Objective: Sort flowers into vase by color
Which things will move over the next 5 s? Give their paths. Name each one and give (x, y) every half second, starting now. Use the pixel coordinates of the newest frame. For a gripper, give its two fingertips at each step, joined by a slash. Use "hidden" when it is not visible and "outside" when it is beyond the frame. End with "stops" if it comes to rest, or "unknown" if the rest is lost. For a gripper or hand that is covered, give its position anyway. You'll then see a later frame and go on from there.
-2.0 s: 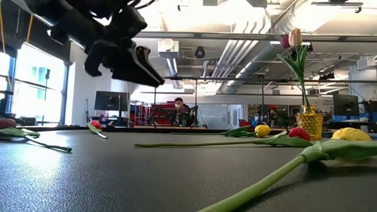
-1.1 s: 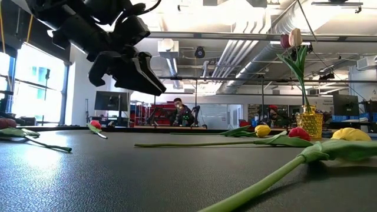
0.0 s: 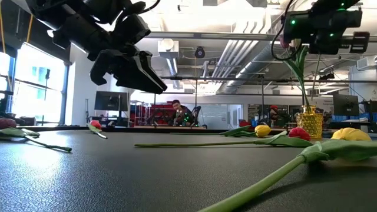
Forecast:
cream peach tulip: (318, 58) (319, 62) (316, 71) (311, 77) (307, 81) (308, 83) (309, 84) (310, 84) (291, 96) (258, 116) (233, 132)
pale pink tulip: (301, 73) (300, 73) (297, 74) (295, 74) (295, 74) (299, 73) (304, 72) (308, 72) (314, 89) (321, 114) (327, 134)
dark purple tulip: (296, 75) (295, 76) (293, 77) (292, 78) (292, 78) (294, 78) (293, 79) (293, 79) (289, 92) (281, 113) (275, 130)
right gripper: (317, 49)/(321, 49) (319, 54)/(323, 54) (314, 60)/(318, 60) (308, 64)/(312, 64) (302, 66)/(312, 65) (301, 62)/(320, 63) (299, 62)/(318, 68) (295, 66)/(312, 72) (290, 68)/(305, 75) (285, 68)/(297, 77) (280, 69)/(290, 79)

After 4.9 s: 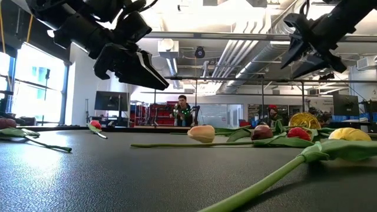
yellow glass vase: (305, 125) (305, 125) (305, 125) (305, 125) (305, 125) (305, 125) (305, 125) (305, 125) (306, 125) (307, 126) (296, 115)
cream peach tulip: (233, 132) (233, 132) (233, 132) (233, 132) (233, 132) (233, 132) (233, 132) (233, 132) (233, 132) (230, 132) (205, 133)
pale pink tulip: (327, 134) (327, 134) (327, 134) (327, 134) (327, 134) (327, 134) (327, 134) (325, 134) (321, 133) (298, 133) (249, 119)
dark purple tulip: (275, 130) (275, 130) (275, 130) (275, 130) (275, 130) (275, 130) (275, 130) (275, 130) (275, 130) (267, 129) (238, 116)
red tulip: (240, 141) (240, 141) (240, 141) (240, 141) (240, 141) (240, 141) (240, 141) (240, 141) (240, 141) (223, 141) (184, 140)
left gripper: (163, 90)/(169, 85) (167, 90)/(172, 86) (171, 91)/(174, 87) (183, 113)/(186, 110) (205, 85)/(207, 83) (214, 70)/(218, 66) (188, 72)/(191, 69) (184, 67)/(187, 64) (183, 68)/(186, 65) stops
right gripper: (280, 68)/(291, 78) (279, 72)/(287, 79) (277, 75)/(283, 81) (265, 77)/(269, 79) (293, 92)/(299, 95) (282, 88)/(296, 90) (289, 115)/(310, 119) (286, 125)/(310, 127) (286, 128)/(309, 130) (288, 126)/(300, 128) (280, 110)/(283, 113)

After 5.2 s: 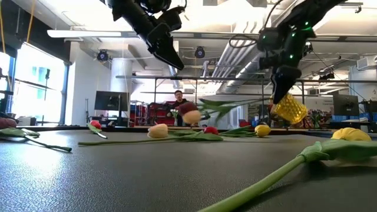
yellow glass vase: (289, 108) (290, 97) (277, 82) (262, 53) (249, 38) (242, 43) (251, 56) (259, 69) (271, 87) (285, 107) (295, 120)
pale pink tulip: (226, 110) (224, 100) (222, 69) (220, 13) (225, 1) (218, 3) (227, 15) (236, 27) (249, 45) (265, 68) (277, 82)
dark purple tulip: (223, 107) (224, 97) (220, 66) (219, 10) (228, 1) (220, 2) (229, 13) (238, 23) (251, 42) (267, 65) (278, 79)
left gripper: (181, 70)/(184, 67) (181, 70)/(184, 67) (188, 62)/(192, 58) (206, 30)/(209, 24) (205, 20)/(208, 15) (214, 6)/(217, 1) (217, 21)/(223, 14) (220, 36)/(229, 28) (218, 47)/(228, 39) (214, 55)/(222, 48) (211, 60)/(219, 55)
right gripper: (273, 101)/(276, 104) (273, 90)/(276, 92) (263, 70)/(265, 73) (254, 37)/(256, 39) (242, 20)/(245, 23) (234, 25)/(237, 28) (242, 40)/(245, 43) (249, 55)/(252, 59) (260, 73)/(266, 76) (274, 92)/(285, 94) (284, 106)/(298, 107)

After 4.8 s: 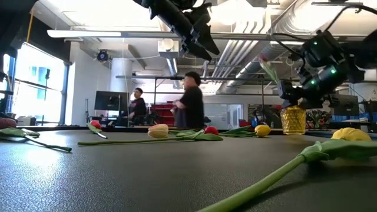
left gripper: (211, 59)/(219, 54) (210, 62)/(218, 57) (208, 64)/(216, 58) (207, 67)/(214, 59) (207, 67)/(213, 58) (207, 67)/(214, 58) (203, 62)/(210, 53) (191, 36)/(195, 30) (178, 9)/(180, 7) (158, 18)/(161, 5) (148, 38)/(157, 29)
right gripper: (283, 104)/(296, 105) (285, 108)/(301, 109) (286, 108)/(303, 109) (287, 107)/(303, 109) (288, 96)/(304, 100) (287, 77)/(301, 85) (274, 61)/(283, 73) (243, 69)/(249, 78) (211, 78)/(216, 84) (175, 107)/(178, 110) (167, 133)/(171, 137)

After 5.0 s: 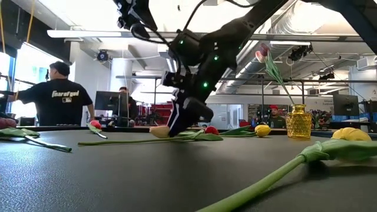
cream peach tulip: (192, 134) (196, 125) (200, 116) (205, 108) (211, 99) (216, 90) (240, 70) (273, 61) (277, 66) (281, 71) (284, 75)
yellow tulip: (231, 132) (235, 132) (239, 132) stops
right gripper: (167, 133)/(171, 137) (166, 119)/(171, 122) (165, 105)/(170, 108) (170, 93)/(175, 95) (179, 82)/(185, 85) (188, 71)/(194, 74) (217, 43)/(222, 47) (261, 25)/(265, 29) (266, 34)/(271, 37) (271, 42)/(276, 44) (274, 48)/(279, 49)

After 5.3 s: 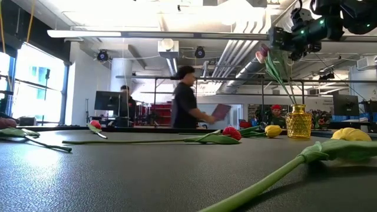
left gripper: outside outside outside outside (168, 7)/(173, 0) (184, 31)/(191, 16) (144, 53)/(159, 42) (91, 75)/(120, 70) (41, 106)/(80, 106) (28, 127)/(60, 128) (33, 136)/(55, 136)
right gripper: (273, 48)/(279, 50) (275, 50)/(292, 59) (274, 48)/(293, 59) (272, 32)/(285, 46) (269, 16)/(276, 32) (259, 14)/(262, 31) (252, 18)/(255, 35) (250, 28)/(255, 43) (250, 34)/(256, 49) (251, 37)/(256, 52) (251, 39)/(256, 54)

